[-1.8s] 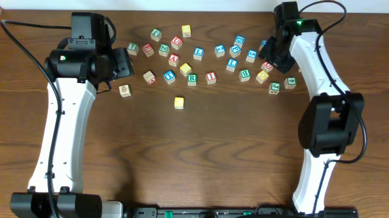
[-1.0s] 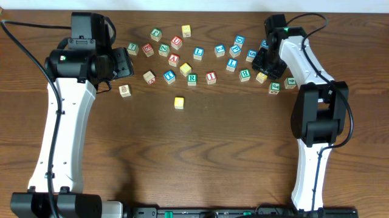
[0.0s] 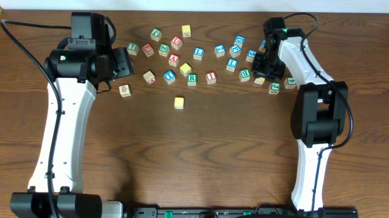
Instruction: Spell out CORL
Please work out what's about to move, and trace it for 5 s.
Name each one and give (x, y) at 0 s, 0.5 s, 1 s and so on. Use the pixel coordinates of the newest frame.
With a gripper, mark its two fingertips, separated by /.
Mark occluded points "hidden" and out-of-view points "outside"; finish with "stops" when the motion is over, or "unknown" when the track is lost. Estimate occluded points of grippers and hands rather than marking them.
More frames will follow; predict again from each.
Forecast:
yellow O block: (260, 79) (238, 84) (216, 90) (198, 95) (196, 99) (195, 101) (194, 103) (193, 104) (192, 104) (192, 103) hidden
robot's right gripper: (258, 77)/(262, 78) (240, 66)/(245, 66) (206, 81)/(210, 81) (195, 96)/(200, 96) (192, 100)/(197, 100) (192, 102)/(197, 101) (191, 106)/(195, 106) (190, 106)/(195, 106) (188, 104)/(194, 104) (188, 103)/(196, 103) (189, 108)/(200, 107)

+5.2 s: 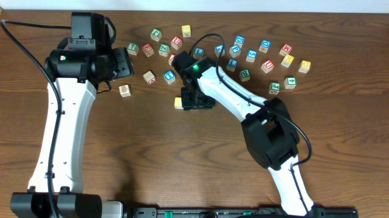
robot's right gripper: (189, 108)/(201, 107) (190, 94)/(204, 94) (206, 83)/(221, 84) (209, 80)/(226, 82) (211, 79)/(227, 80) (211, 78)/(228, 80) (212, 78)/(229, 79) (214, 70)/(234, 72) (225, 57)/(246, 59) (239, 56)/(260, 60) (243, 55)/(264, 59)

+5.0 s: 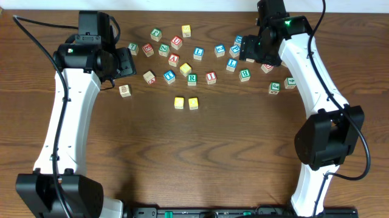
green R block: (192, 80) (192, 80) (192, 80) (192, 80) (192, 80) (192, 80) (192, 80) (192, 80) (192, 80) (197, 78) (208, 89)
robot's left gripper: (110, 68)/(129, 65) (110, 68)/(129, 65) (110, 68)/(129, 65) (110, 68)/(129, 64) (100, 68)/(119, 64) (86, 71)/(106, 65) stops
robot's right gripper: (243, 55)/(264, 59) (245, 54)/(267, 57) (242, 53)/(263, 57) (235, 51)/(256, 54) (192, 60)/(211, 60) (184, 70)/(199, 68) (183, 79)/(196, 77) (186, 78)/(196, 77) (188, 78)/(194, 77) (192, 69)/(197, 68) (205, 86)/(210, 86)

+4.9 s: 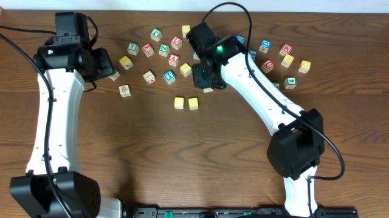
green R block: (207, 86) (209, 99) (208, 106) (205, 103) stops
robot's right gripper: (204, 83)/(209, 82) (206, 97)/(211, 96) (205, 103)/(211, 103) (203, 99)/(208, 99) (202, 100)/(209, 100) (199, 102)/(212, 102) (205, 69)/(222, 70) (198, 44)/(216, 43) (204, 43)/(222, 43) (218, 51)/(232, 53) (231, 57)/(243, 60)

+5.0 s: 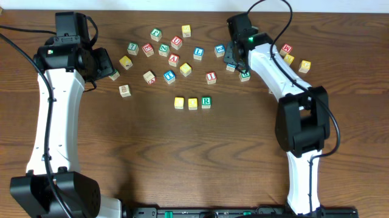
blue L block: (232, 65) (231, 66) (232, 66) (231, 74) (224, 95) (221, 100) (219, 101) stops
robot's right gripper: (231, 57)/(243, 60) (229, 62)/(238, 65) (230, 65)/(235, 66) (231, 74)/(236, 75) (219, 97)/(224, 97) (219, 98)/(223, 99) (216, 100)/(221, 100) (215, 101)/(221, 101) (214, 102)/(222, 102) (214, 97)/(223, 97) (220, 84)/(231, 85)

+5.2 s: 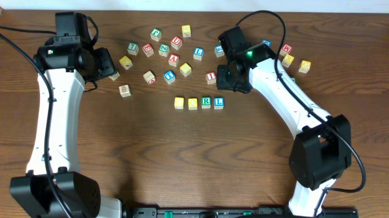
robot's left gripper: (89, 72)/(109, 66) (101, 77)/(120, 73) (116, 80)/(134, 77) (121, 80)/(139, 78) (121, 81)/(139, 78) (125, 85)/(141, 83) (142, 87)/(150, 87) (157, 94)/(162, 94) (160, 96)/(165, 96) (168, 97)/(173, 97) (168, 96)/(172, 96)
robot's right gripper: (221, 84)/(233, 85) (221, 85)/(234, 86) (234, 85)/(248, 87) (236, 91)/(250, 93) (235, 90)/(249, 92) (232, 88)/(247, 90) (230, 90)/(243, 92) (231, 98)/(243, 100) (230, 102)/(242, 103) stops

